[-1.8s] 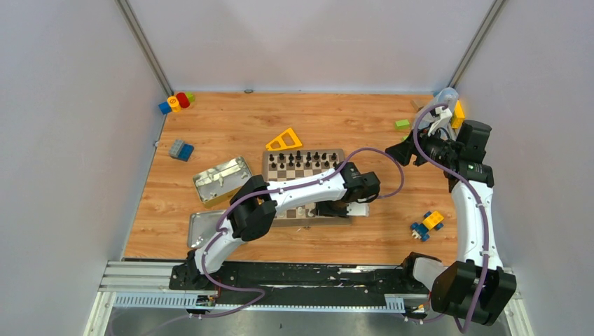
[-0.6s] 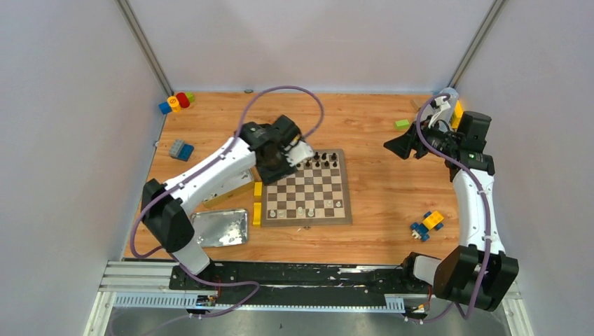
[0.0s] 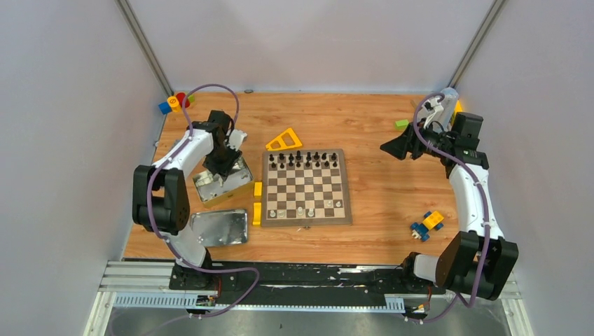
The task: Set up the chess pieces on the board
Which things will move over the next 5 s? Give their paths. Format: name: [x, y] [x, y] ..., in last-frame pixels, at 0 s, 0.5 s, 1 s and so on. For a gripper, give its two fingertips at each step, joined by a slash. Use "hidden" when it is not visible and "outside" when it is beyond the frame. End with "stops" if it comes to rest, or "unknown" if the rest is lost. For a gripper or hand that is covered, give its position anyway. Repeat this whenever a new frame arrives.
robot's left gripper: [216, 174]/[226, 179] [219, 177]/[226, 180] [221, 179]/[224, 181] [230, 168]/[233, 169] [275, 162]/[276, 164] [303, 169]/[304, 172] [305, 167]/[306, 169] [304, 167]/[305, 170] [303, 168]/[305, 172] [305, 168]/[307, 174] [297, 157]/[302, 167]
robot's right gripper: [382, 146]/[391, 142] [381, 146]/[390, 143] [380, 148]/[389, 144] [373, 150]/[381, 146] [332, 151]/[335, 146] [314, 161]/[315, 158] [307, 166]/[308, 164] [307, 166]/[307, 165] [307, 166]/[307, 166] [314, 162]/[314, 161] [322, 162]/[322, 161]

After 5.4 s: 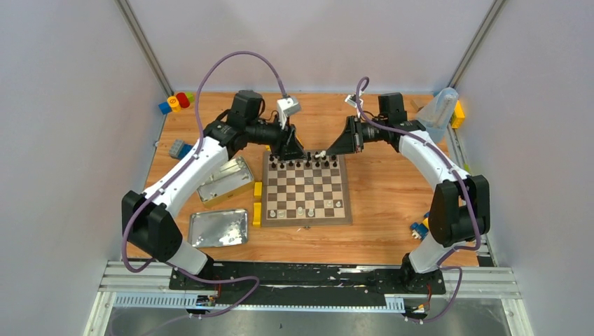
white chess pawn: [320, 154] [320, 139] [319, 131] [319, 131] [319, 131] [319, 132] [319, 132] [319, 133] [332, 133] [323, 160] hidden
small white chess piece: hidden hidden hidden hidden hidden hidden hidden hidden [310, 141] [285, 160] hidden
robot's left gripper: [303, 148]/[307, 156] [307, 131]/[310, 133] [311, 130]/[313, 131] [315, 132]/[316, 132] [316, 133]/[317, 133] [316, 135]/[317, 135] [316, 135]/[317, 135] [317, 136]/[317, 136] [312, 143]/[312, 143] [282, 162]/[282, 162] [256, 177]/[256, 177]
robot's right gripper: [327, 152]/[327, 152] [326, 132]/[326, 132] [325, 128]/[325, 128] [325, 126]/[325, 127] [325, 128]/[325, 128] [325, 129]/[325, 129] [325, 130]/[325, 130] [325, 131]/[325, 131] [334, 131]/[334, 131] [327, 157]/[328, 156] [317, 195]/[318, 194]

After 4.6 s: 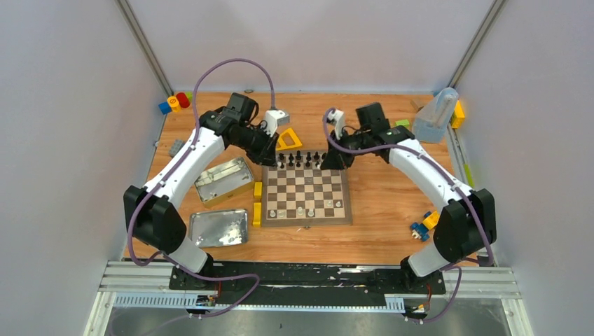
white chess pawn: [320, 167] hidden hidden hidden hidden [319, 203] stops
small white chess piece: [278, 164] hidden hidden hidden hidden [260, 193] hidden hidden [281, 213] stops
robot's left gripper: [276, 165]/[277, 165] [253, 179]/[254, 179] [251, 181]/[251, 181] [250, 182]/[250, 182] [250, 182]/[250, 183] [252, 185]/[253, 185] [267, 200]/[267, 200] [271, 203]/[271, 203] stops
robot's right gripper: [322, 167]/[323, 166] [319, 199]/[320, 197] [321, 202]/[321, 201] [320, 205]/[320, 203] [319, 206]/[321, 200] [318, 193]/[322, 186] [352, 158]/[357, 152] [357, 163]/[363, 158] stops

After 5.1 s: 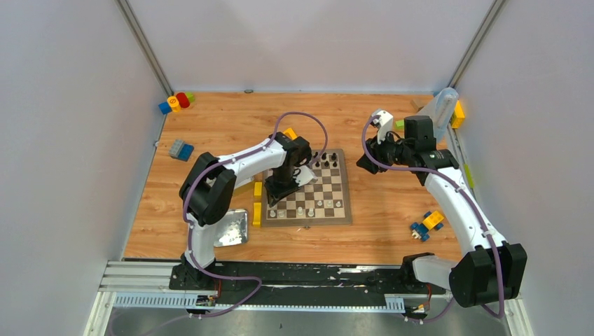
robot's left gripper: [271, 204]/[272, 206] [271, 203]/[273, 207] [265, 183]/[270, 190] [218, 178]/[227, 183] [201, 185]/[211, 190] [198, 183]/[208, 189] [200, 186]/[205, 189] [208, 183]/[208, 183] [199, 178]/[207, 185] [195, 180]/[203, 188] [197, 183]/[199, 184]

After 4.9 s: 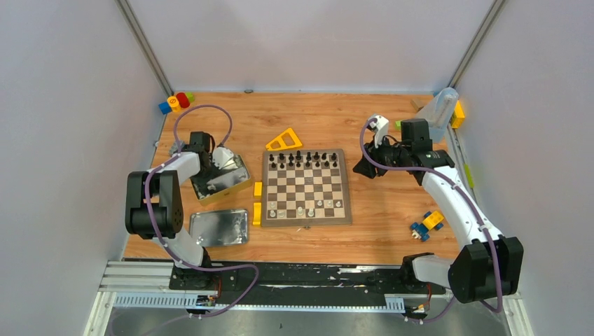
robot's left gripper: [197, 182]/[199, 185] [210, 178]/[211, 179] [270, 172]/[270, 173] [328, 200]/[328, 201] [335, 211]/[335, 212] [336, 211]/[335, 212] [334, 213]/[334, 214] [334, 212]/[333, 215] [334, 211]/[333, 215] [337, 202]/[335, 209] [302, 183]/[301, 191]
robot's right gripper: [354, 169]/[359, 164] [354, 169]/[359, 165] [358, 168]/[362, 164] [371, 162]/[376, 159] [373, 163]/[378, 160] [373, 164]/[378, 160] [373, 164]/[378, 161] [372, 164]/[377, 161] [372, 164]/[377, 161] [371, 165]/[376, 162] [349, 180]/[353, 175]

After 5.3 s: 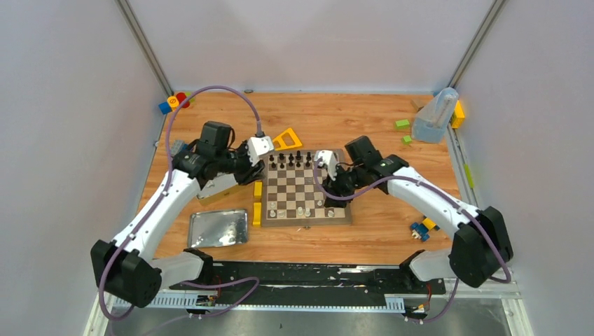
robot's left gripper: [261, 167]/[264, 176] [239, 165]/[246, 176] stops
robot's right gripper: [325, 206]/[327, 198] [309, 213]/[311, 203] [307, 214]/[308, 208] [308, 211]/[308, 208] [308, 210]/[309, 207] [310, 212]/[310, 209] [310, 213]/[311, 208] [312, 211]/[314, 200] [328, 214]/[331, 204] [330, 218]/[333, 210] [331, 217]/[332, 213]

